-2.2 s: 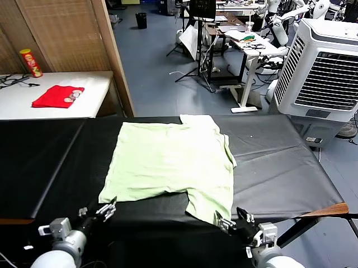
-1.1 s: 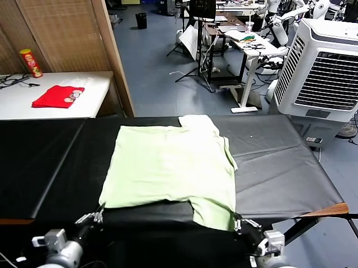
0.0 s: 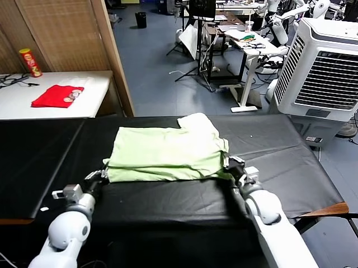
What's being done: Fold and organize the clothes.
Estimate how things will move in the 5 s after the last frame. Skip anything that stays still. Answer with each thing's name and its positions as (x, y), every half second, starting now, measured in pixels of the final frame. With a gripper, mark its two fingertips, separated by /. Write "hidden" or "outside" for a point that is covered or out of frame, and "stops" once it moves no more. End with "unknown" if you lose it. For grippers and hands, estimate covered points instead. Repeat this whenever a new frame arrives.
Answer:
light green shirt: (171, 152) (171, 152) (170, 152) (170, 159) (171, 170) (171, 174) (171, 174) (171, 173) (169, 173) (168, 172) (167, 176)
robot's left gripper: (107, 162)/(109, 162) (97, 172)/(116, 170) (103, 178)/(114, 177) (101, 188)/(103, 188) (91, 207)/(104, 208) (88, 174)/(110, 173) (102, 144)/(120, 143) (111, 145)/(127, 144) (122, 144)/(124, 144) (112, 139)/(113, 139) (101, 153)/(103, 153)
robot's right gripper: (218, 148)/(214, 149) (232, 163)/(214, 169) (224, 175)/(222, 175) (232, 189)/(230, 190) (243, 197)/(224, 203) (244, 148)/(224, 152) (227, 129)/(210, 131) (218, 130)/(204, 132) (210, 132)/(208, 133) (212, 125)/(210, 125) (224, 142)/(222, 143)

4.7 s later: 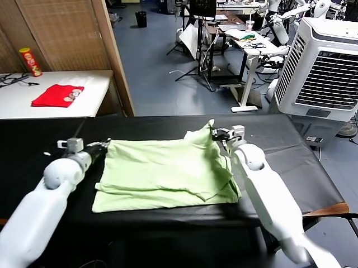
light green shirt: (167, 172) (167, 178) (166, 185) (166, 186) (166, 186) (166, 186) (165, 184) (164, 184) (164, 184) (162, 183) (141, 183)
robot's left gripper: (106, 142)/(107, 143) (98, 162)/(100, 162) (94, 177)/(96, 177) (89, 182)/(101, 185) (90, 171)/(110, 171) (100, 173)/(109, 172) (102, 172)/(103, 172) (91, 172)/(108, 171) (94, 190)/(113, 188) (102, 187)/(104, 187) (70, 178)/(73, 178)
robot's right gripper: (219, 129)/(217, 129) (223, 152)/(222, 153) (225, 168)/(223, 168) (231, 168)/(217, 173) (229, 149)/(211, 153) (216, 155)/(210, 156) (217, 155)/(215, 155) (231, 156)/(212, 160) (231, 157)/(211, 162) stops

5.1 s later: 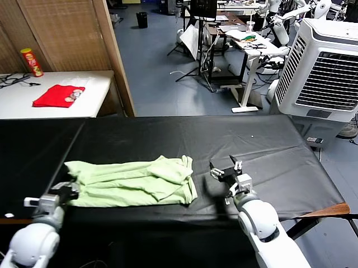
light green shirt: (135, 183) (146, 182) (157, 181) (159, 181) (159, 181) (159, 181) (157, 181) (121, 178) (88, 172) (119, 166) (142, 175)
robot's left gripper: (80, 176)/(82, 176) (148, 175)/(150, 175) (176, 173)/(180, 173) (158, 168)/(177, 167) (129, 173)/(148, 172) (122, 180)/(137, 173) (129, 179)/(131, 177) (94, 170)/(96, 170) (67, 153)/(69, 153) (134, 160)/(136, 159) (169, 165)/(184, 166)
robot's right gripper: (230, 156)/(210, 162) (231, 162)/(211, 167) (225, 162)/(206, 169) (207, 159)/(188, 167) (213, 155)/(195, 166) (216, 155)/(198, 165) (216, 156)/(197, 166) (219, 158)/(199, 168) (218, 159)/(198, 169) (222, 164)/(203, 173) (215, 170)/(196, 178)

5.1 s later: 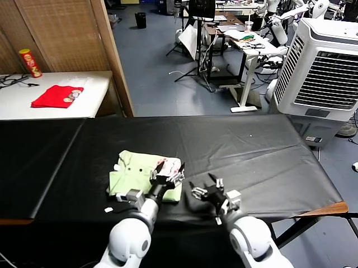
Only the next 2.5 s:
light green shirt: (146, 177) (149, 177) (163, 175) (169, 176) stops
robot's left gripper: (167, 165)/(185, 167) (147, 166)/(167, 168) (129, 170)/(150, 171) (117, 177)/(138, 179) (105, 195)/(127, 197) (98, 213)/(121, 213)
robot's right gripper: (209, 174)/(190, 181) (185, 180)/(173, 184) (190, 174)/(189, 175) (226, 163)/(207, 173) (252, 191)/(229, 199) (261, 215)/(235, 219)

